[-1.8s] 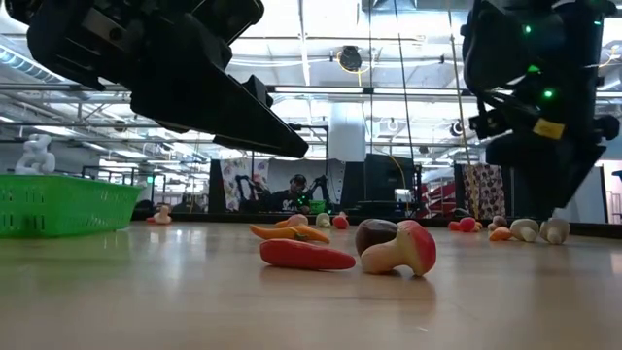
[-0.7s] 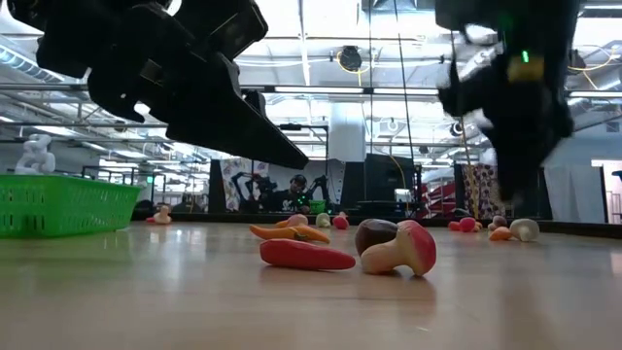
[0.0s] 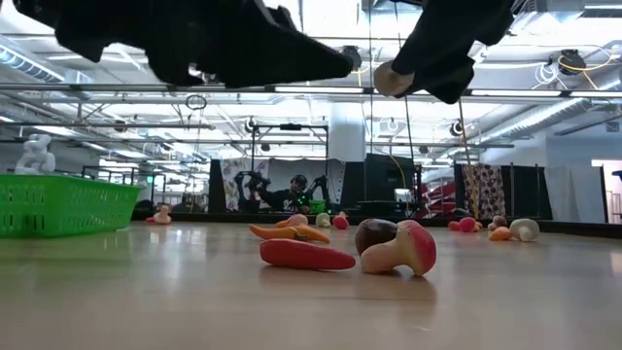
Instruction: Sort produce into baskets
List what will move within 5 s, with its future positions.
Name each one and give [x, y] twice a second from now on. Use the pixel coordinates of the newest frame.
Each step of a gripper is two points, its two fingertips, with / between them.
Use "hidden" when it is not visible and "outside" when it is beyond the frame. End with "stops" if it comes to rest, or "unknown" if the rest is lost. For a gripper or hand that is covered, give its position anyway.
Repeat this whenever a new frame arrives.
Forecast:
white mushroom: [394, 79] [389, 76] [366, 63] [368, 64] [364, 78] [247, 113] [129, 149] [84, 160] hidden hidden hidden
robot's left gripper: [350, 61]/[344, 62] [365, 55]/[360, 53] [368, 54]/[364, 52] [367, 55]/[365, 54] [362, 69]/[362, 69] [296, 128]/[296, 128] [131, 147]/[130, 147] [89, 160]/[88, 160] [104, 157]/[99, 161] [197, 107]/[190, 104] [196, 92]/[187, 87]
robot's right gripper: [397, 72]/[394, 90] [391, 71]/[387, 88] [365, 57]/[362, 73] [366, 56]/[363, 73] [363, 65]/[360, 85] [373, 73]/[369, 101] [370, 76]/[367, 102] [365, 80]/[365, 103] [355, 88]/[361, 104] [395, 155]/[416, 155] [441, 181]/[464, 175]

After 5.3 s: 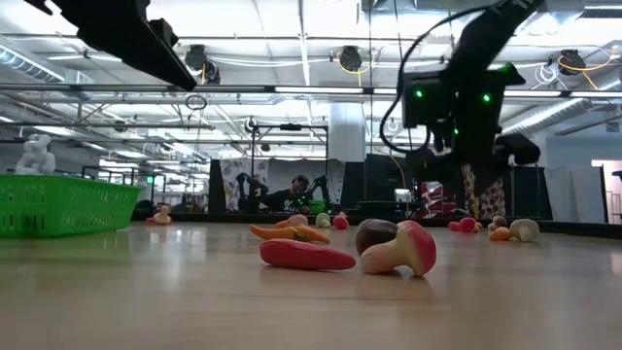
red-capped mushroom: [468, 225] [468, 225] [468, 226] [429, 211] [341, 148] [304, 74] [306, 74] [306, 71] [308, 69] [306, 71] [306, 76]
robot's left gripper: [192, 85]/[182, 79] [194, 84]/[184, 77] [194, 84]/[184, 77] [192, 82]/[181, 77] [207, 95]/[195, 93] [254, 48]/[245, 54] [291, 46]/[281, 62] [304, 61]/[294, 79] [318, 60]/[304, 77] [322, 68]/[309, 86] [318, 76]/[314, 83]
robot's right gripper: [451, 204]/[475, 200] [458, 228]/[484, 228] [464, 233]/[477, 233] [435, 227]/[437, 227] [335, 149]/[336, 150] [309, 74]/[310, 77] [314, 77]/[314, 80] [313, 76]/[313, 79] [311, 74]/[311, 77] [312, 75]/[312, 78] [312, 77]/[312, 82]

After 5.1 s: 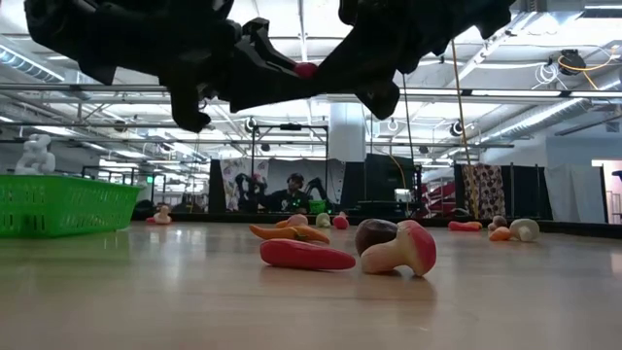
red-capped mushroom: [306, 77] [223, 92] hidden hidden hidden hidden hidden hidden hidden hidden hidden
robot's left gripper: [317, 80]/[314, 85] [230, 94]/[229, 102] [135, 159]/[135, 160] [81, 178]/[81, 180] [84, 179]/[83, 184] [84, 179]/[83, 184] [106, 175]/[102, 180] [193, 114]/[185, 105] [268, 37]/[241, 11] [435, 58]/[424, 46] [436, 171]/[432, 194]
robot's right gripper: [312, 81]/[312, 88] [327, 96]/[329, 118] [328, 98]/[330, 121] [328, 97]/[329, 120] [325, 100]/[327, 121] [325, 100]/[327, 121] [325, 99]/[328, 121] [332, 88]/[334, 114] [340, 82]/[341, 109] [361, 108]/[361, 132] [364, 114]/[365, 136]

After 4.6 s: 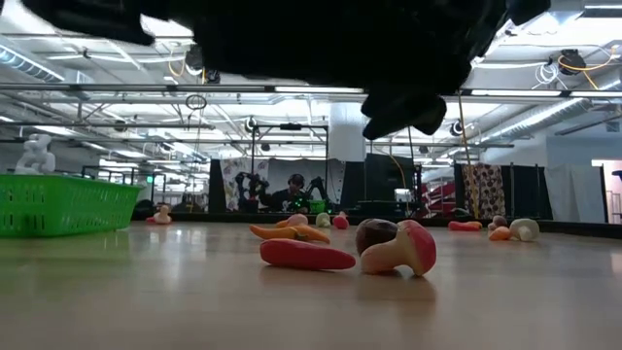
red-capped mushroom: [399, 249] [399, 249] [394, 247] [393, 247] [393, 247] [397, 248] [295, 124] [198, 110] [123, 132] [105, 156] hidden
red chili pepper: [307, 255] [307, 255] [307, 255] [307, 255] [307, 255] [307, 255] [294, 254] stops
brown-capped mushroom: [378, 238] [378, 238] [373, 238] hidden hidden hidden [314, 238] stops
robot's left gripper: [463, 81]/[456, 74] [433, 179]/[427, 202] [404, 218]/[390, 245] [399, 233]/[384, 258] [397, 262]/[379, 289] [393, 275]/[380, 295] [330, 137]/[317, 135] [149, 79]/[136, 80] [112, 149]/[104, 151] [102, 160]/[93, 161] [105, 160]/[87, 162]

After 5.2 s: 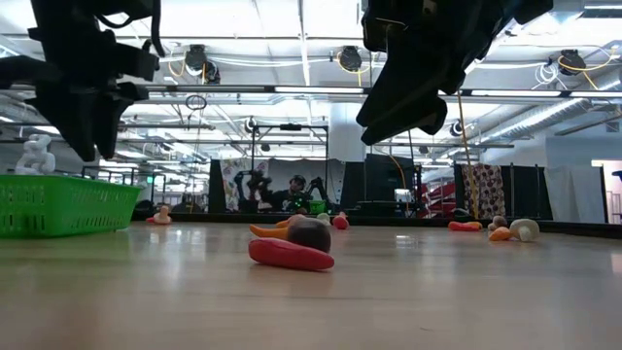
robot's left gripper: [108, 159]/[89, 161] [173, 135]/[157, 136] [246, 117]/[231, 114] [309, 167]/[302, 176] [315, 163]/[320, 170] [322, 171]/[336, 172] [341, 210]/[363, 213] [335, 218]/[358, 223] [338, 227]/[354, 229] [332, 226]/[337, 228] [284, 178]/[284, 178]
robot's right gripper: [359, 123]/[363, 141] [357, 125]/[361, 142] [357, 125]/[361, 142] [359, 128]/[362, 144] [357, 129]/[361, 144] [352, 128]/[361, 137] [371, 107]/[381, 112] [379, 111]/[389, 116] [375, 105]/[385, 112] [375, 105]/[384, 112] [385, 102]/[393, 111]

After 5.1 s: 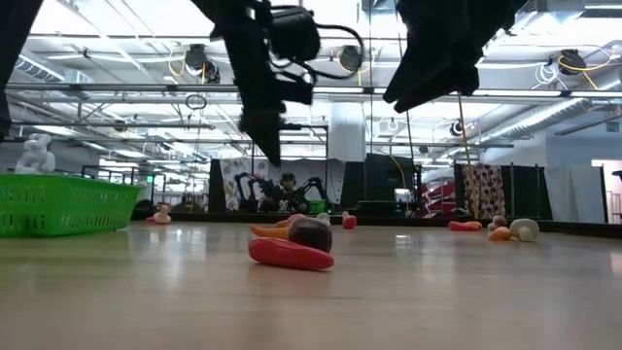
red-capped mushroom: [349, 221] [349, 221] [349, 221] [349, 221] [348, 221] [340, 216] [310, 185] [201, 103] [89, 126] hidden hidden
robot's left gripper: [277, 166]/[277, 167] [222, 135]/[222, 135] [190, 90]/[190, 89] [175, 105]/[175, 105] [191, 93]/[191, 92] [192, 92]/[192, 91] [173, 66]/[173, 65] [170, 73]/[170, 72] [168, 79]/[168, 79] [168, 79]/[168, 79] [163, 88]/[163, 87]
robot's right gripper: [385, 102]/[394, 112] [368, 148]/[383, 152] [345, 189]/[361, 193] [335, 211]/[350, 214] [337, 213]/[351, 216] [331, 242]/[343, 243] [312, 208]/[315, 208] [186, 90]/[188, 92] [60, 104]/[64, 107] [61, 144]/[80, 154] [109, 112]/[133, 123]

